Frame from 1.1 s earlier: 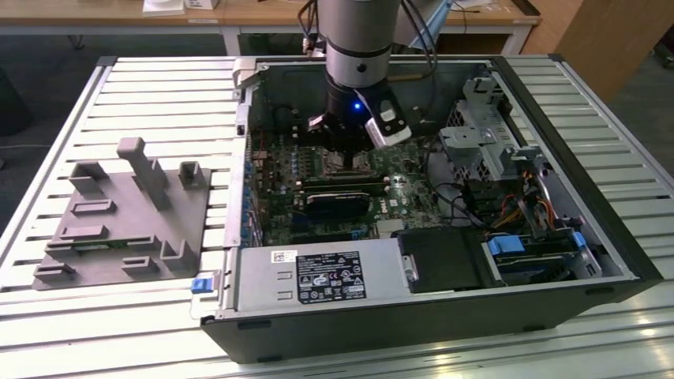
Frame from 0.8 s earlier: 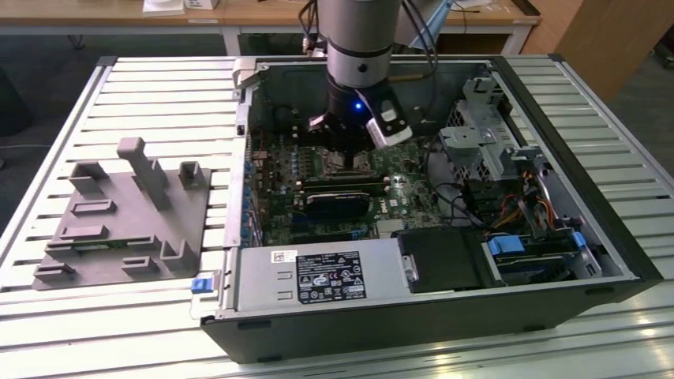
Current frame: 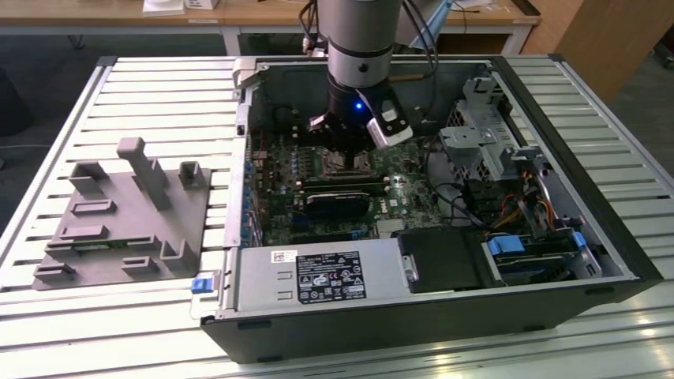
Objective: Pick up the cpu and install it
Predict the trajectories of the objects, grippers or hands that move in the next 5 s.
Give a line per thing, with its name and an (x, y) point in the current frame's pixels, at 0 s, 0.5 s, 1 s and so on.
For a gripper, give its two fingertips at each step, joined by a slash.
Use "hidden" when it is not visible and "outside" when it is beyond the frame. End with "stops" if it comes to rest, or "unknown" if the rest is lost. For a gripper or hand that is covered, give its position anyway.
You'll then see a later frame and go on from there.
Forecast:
gripper: (352, 180)/(352, 180) (352, 180)/(352, 180) (349, 181)/(349, 181) (348, 181)/(348, 181) (348, 180)/(348, 180) (348, 182)/(348, 182) (347, 183)/(346, 183) (345, 185)/(345, 185) (345, 187)/(345, 187) stops

